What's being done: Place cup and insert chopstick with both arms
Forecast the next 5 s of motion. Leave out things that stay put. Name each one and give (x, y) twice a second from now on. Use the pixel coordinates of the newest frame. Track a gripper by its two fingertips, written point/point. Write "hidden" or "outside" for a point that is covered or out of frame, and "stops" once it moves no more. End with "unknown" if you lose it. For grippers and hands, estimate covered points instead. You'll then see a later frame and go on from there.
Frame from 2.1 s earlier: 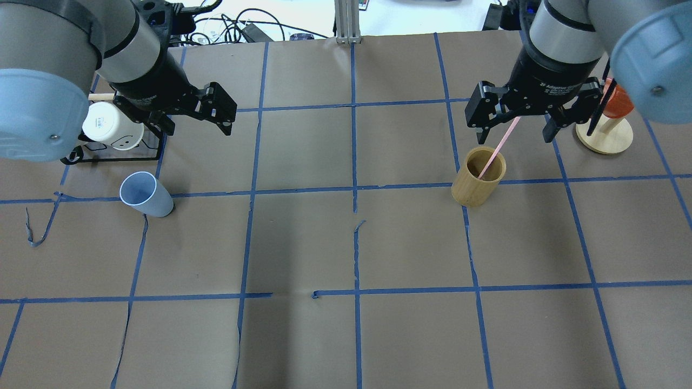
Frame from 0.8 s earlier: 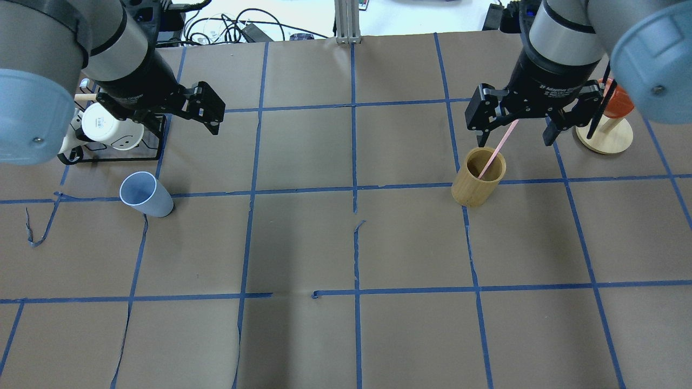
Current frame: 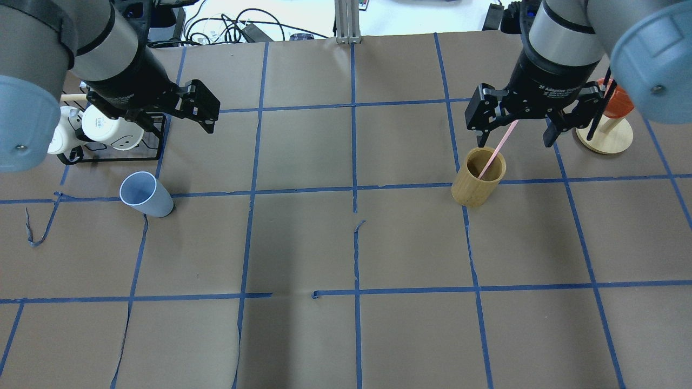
robot's left gripper: (154, 127)/(210, 127) (147, 136)/(205, 136) (139, 151)/(199, 151) (138, 155)/(198, 155) (136, 152)/(197, 153) (131, 143)/(192, 145) (136, 152)/(196, 153) (144, 161)/(200, 162) (150, 167)/(195, 169) (137, 170)/(178, 174) (145, 183)/(172, 185)
robot's right gripper: (483, 142)/(543, 142) (483, 143)/(543, 143) (483, 143)/(544, 142) (482, 142)/(542, 141) (482, 142)/(542, 141) (483, 144)/(543, 143) (482, 148)/(542, 147) (482, 140)/(541, 140) (505, 121)/(563, 125) (503, 109)/(554, 116) (494, 117)/(538, 124)

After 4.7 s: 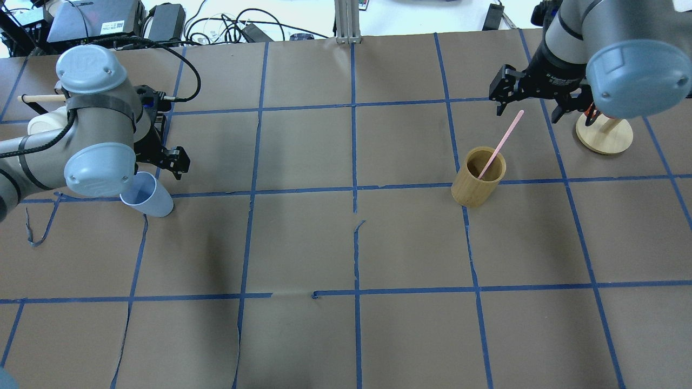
light blue cup: (146, 194) (149, 193) (159, 189) (230, 188) (313, 193) (347, 192) (359, 190) stops
pink chopstick: (497, 150) (497, 150) (497, 150) (497, 150) (496, 152) (496, 156) (497, 154) (498, 142) (506, 123) (491, 102) (447, 100)
robot's left gripper: (139, 173)/(178, 177) (153, 186)/(167, 186) (173, 182)/(175, 182) (241, 172)/(243, 171) (327, 180)/(329, 179) (364, 177)/(365, 175) (358, 176)/(371, 164) (322, 143)/(362, 122) (267, 142)/(323, 128) (245, 136)/(307, 122) (164, 105)/(229, 105)
robot's right gripper: (499, 113)/(547, 121) (495, 119)/(535, 125) (499, 117)/(523, 121) (500, 116)/(521, 120) (503, 122)/(519, 125) (507, 123)/(516, 125) (511, 117)/(515, 118) (513, 102)/(517, 103) (523, 80)/(528, 81) (527, 43)/(533, 44) (453, 41)/(459, 42)

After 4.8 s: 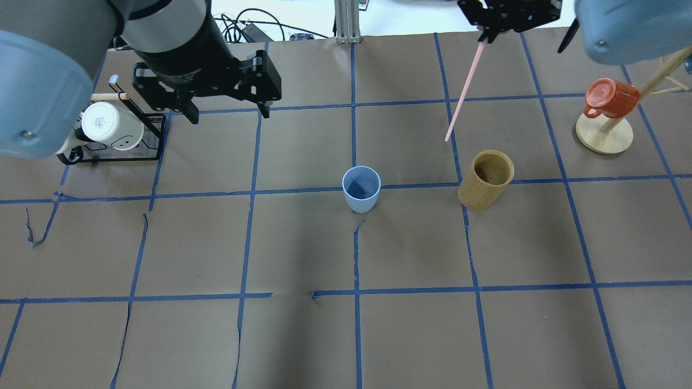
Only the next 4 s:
pink chopstick: (465, 89) (417, 120) (371, 150) (370, 155) (370, 160) stops
robot's left gripper: (203, 119)/(267, 112) (133, 95)/(197, 96) (116, 96)/(181, 98) (110, 104)/(176, 105) (110, 112)/(176, 114) stops
robot's right gripper: (485, 37)/(491, 37) (405, 68)/(410, 69) (381, 108)/(386, 110) (375, 121)/(380, 122) (368, 110)/(401, 117) (426, 102)/(479, 113) (472, 114)/(530, 123) (505, 133)/(569, 134) (506, 136)/(570, 136)

